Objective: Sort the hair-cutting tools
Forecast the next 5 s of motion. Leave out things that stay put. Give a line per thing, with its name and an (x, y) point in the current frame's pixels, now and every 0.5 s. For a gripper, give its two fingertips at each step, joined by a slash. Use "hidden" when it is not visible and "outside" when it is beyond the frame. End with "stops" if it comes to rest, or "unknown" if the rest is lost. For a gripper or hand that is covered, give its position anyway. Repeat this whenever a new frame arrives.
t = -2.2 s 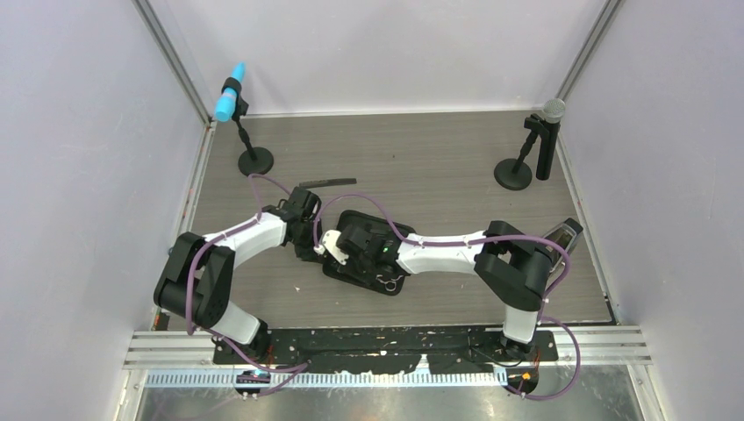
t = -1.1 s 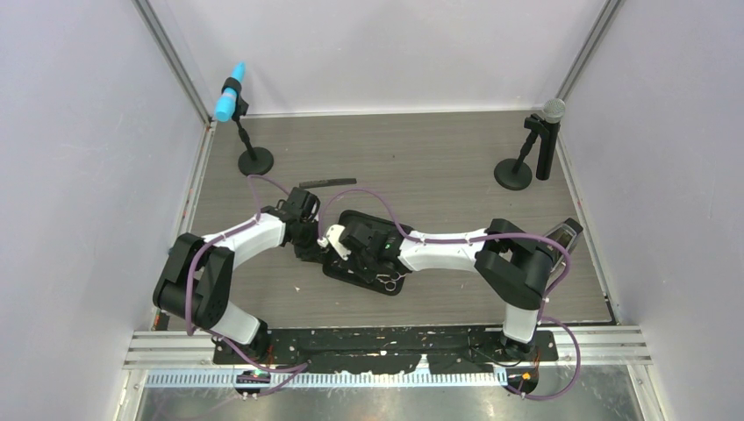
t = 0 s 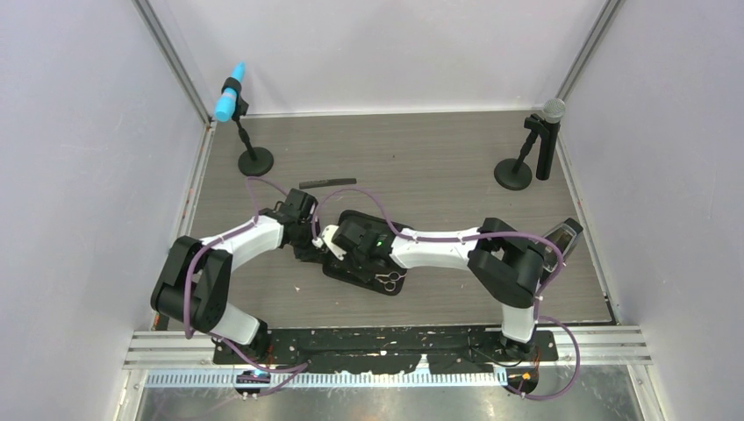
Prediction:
robot's left gripper: (325, 261)/(326, 261) (325, 261)/(326, 261) (325, 261)/(326, 261) (325, 261)/(326, 261) (325, 261)/(326, 261) (325, 262)/(327, 262) (324, 286)/(330, 285) (302, 198)/(325, 196) (314, 170)/(328, 166) (335, 185)/(345, 181) (340, 176)/(354, 170)
robot's right gripper: (359, 273)/(361, 270) (356, 273)/(360, 267) (388, 281)/(395, 273) (392, 286)/(397, 283) (385, 281)/(388, 278) (385, 278)/(390, 274) (407, 253)/(428, 248) (413, 248)/(438, 242) (414, 253)/(440, 246) (416, 254)/(442, 247) (424, 259)/(450, 253)

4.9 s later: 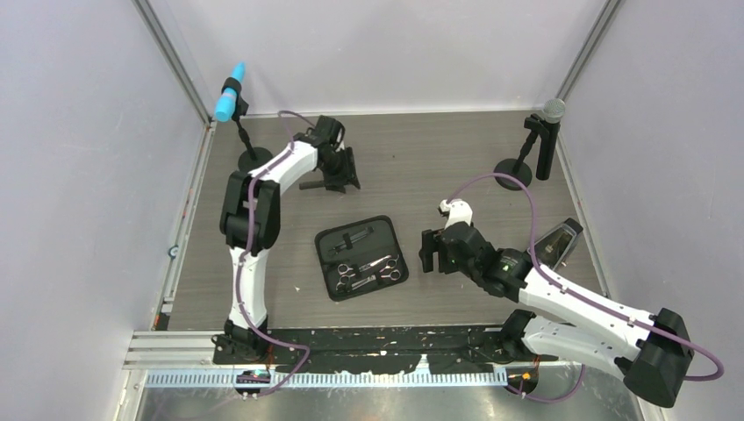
black tool case with scissors: (362, 257) (362, 257) (362, 257) (365, 254) (368, 251) (392, 227) (395, 224) (394, 225) (396, 226) (401, 226) (408, 230)
black comb: (328, 183) (328, 183) (328, 184) (325, 195) (322, 206) (312, 213) (310, 214) (311, 214) (314, 227) (320, 254) (323, 269)
robot's left gripper: (345, 189)/(358, 185) (323, 166)/(334, 155) (332, 178)/(342, 168) (328, 198)/(340, 189) (325, 202)/(337, 194) (316, 212)/(329, 203) (294, 205)/(310, 196) (305, 218)/(318, 214) (316, 235)/(322, 233) (319, 273)/(324, 272) (320, 273)/(323, 272)
robot's right gripper: (422, 257)/(448, 251) (427, 261)/(454, 255) (427, 262)/(455, 256) (396, 245)/(418, 238) (402, 236)/(404, 235) (436, 228)/(437, 228) (435, 228)/(436, 228) (435, 228)/(436, 228) (426, 228)/(427, 228) (431, 234)/(431, 234) (412, 274)/(418, 274)

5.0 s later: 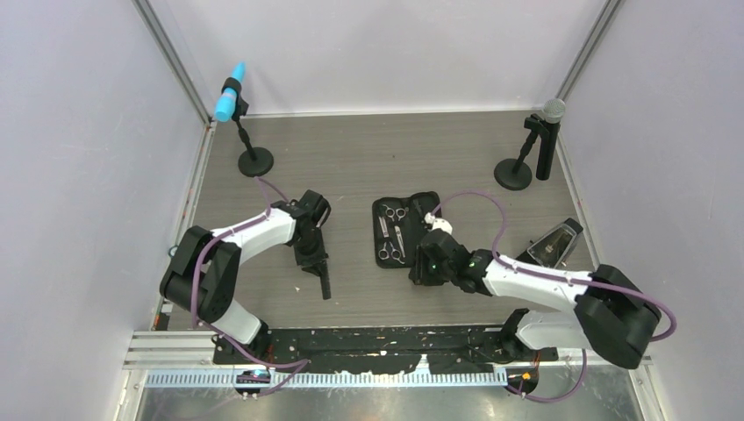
black comb: (323, 269) (324, 269) (324, 269) (327, 269) (329, 270) (332, 270) (335, 271) (337, 271) (340, 272) stops
robot's left gripper: (320, 273)/(323, 272) (321, 273)/(323, 272) (316, 271)/(327, 269) (307, 261)/(326, 256) (302, 268)/(322, 264) (309, 270)/(328, 266) (320, 266)/(336, 264) (330, 265)/(336, 265) (346, 266)/(347, 266) (341, 272)/(350, 270) (341, 270)/(351, 268)
robot's right gripper: (411, 276)/(418, 275) (416, 247)/(439, 245) (414, 246)/(437, 242) (377, 237)/(398, 231) (359, 250)/(376, 245) (373, 247)/(395, 239) (394, 255)/(417, 248) (391, 258)/(413, 252) (376, 259)/(396, 254) (374, 264)/(393, 260) (375, 269)/(394, 265)

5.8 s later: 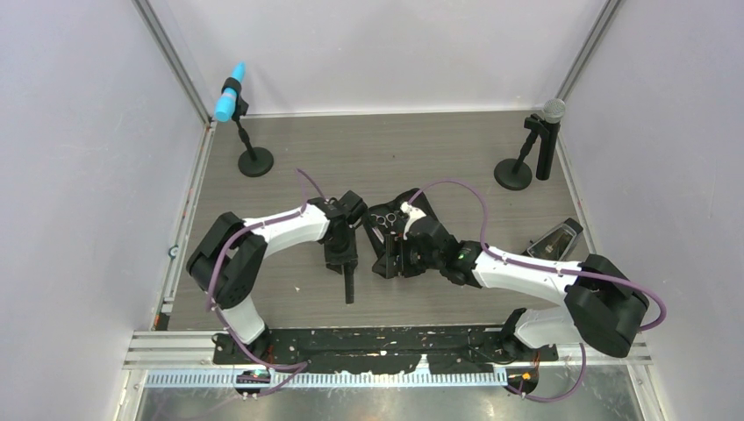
black comb: (349, 273) (349, 273) (349, 274) (350, 274) (352, 274) (355, 273) (357, 274) (358, 274) (360, 275) stops
robot's left gripper: (342, 271)/(352, 270) (343, 271)/(354, 270) (344, 271)/(355, 271) (347, 271)/(353, 271) (349, 271)/(349, 271) (341, 265)/(353, 262) (342, 260)/(357, 259) (348, 263)/(364, 262) (349, 259)/(368, 257) (352, 259)/(369, 257) (362, 258)/(367, 257)

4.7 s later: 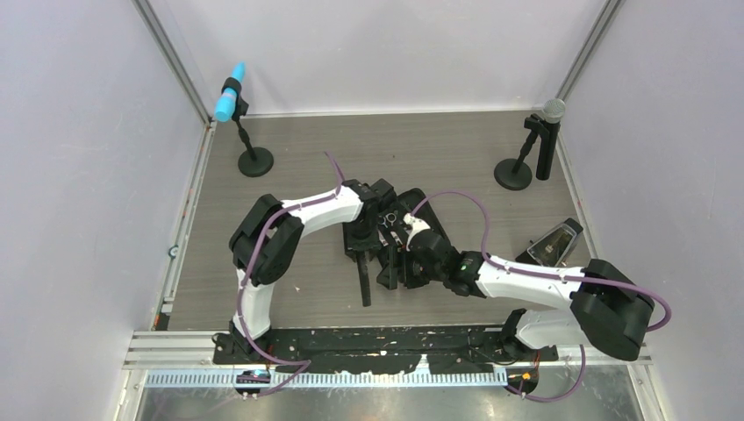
black comb: (363, 276) (366, 276) (368, 275) (365, 273) (365, 273) (365, 273) (368, 272) (376, 273) stops
robot's left gripper: (355, 258)/(369, 257) (361, 258)/(366, 257) (359, 257)/(362, 256) (348, 254)/(351, 253) (276, 246)/(307, 234) (255, 252)/(290, 243) (276, 264)/(309, 255) (299, 272)/(328, 261) (279, 254)/(312, 247) (263, 246)/(299, 243) (268, 249)/(304, 247)
robot's right gripper: (379, 282)/(398, 279) (372, 290)/(392, 288) (368, 288)/(387, 286) (366, 275)/(387, 269) (355, 285)/(377, 275) (359, 283)/(373, 277) (366, 278)/(371, 276) (370, 275)/(374, 273) (369, 271)/(382, 265) (369, 270)/(384, 264) (370, 265)/(386, 258)

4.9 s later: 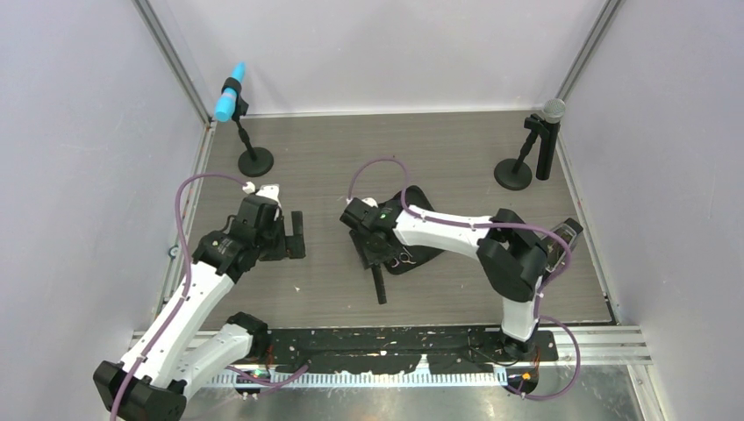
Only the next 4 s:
black comb: (378, 273) (378, 273) (378, 273) (378, 273) (367, 282) stops
robot's right gripper: (370, 266)/(386, 259) (375, 271)/(388, 266) (373, 274)/(385, 269) (374, 276)/(384, 272) (362, 287)/(371, 282) (361, 283)/(374, 276) (363, 285)/(376, 280) stops

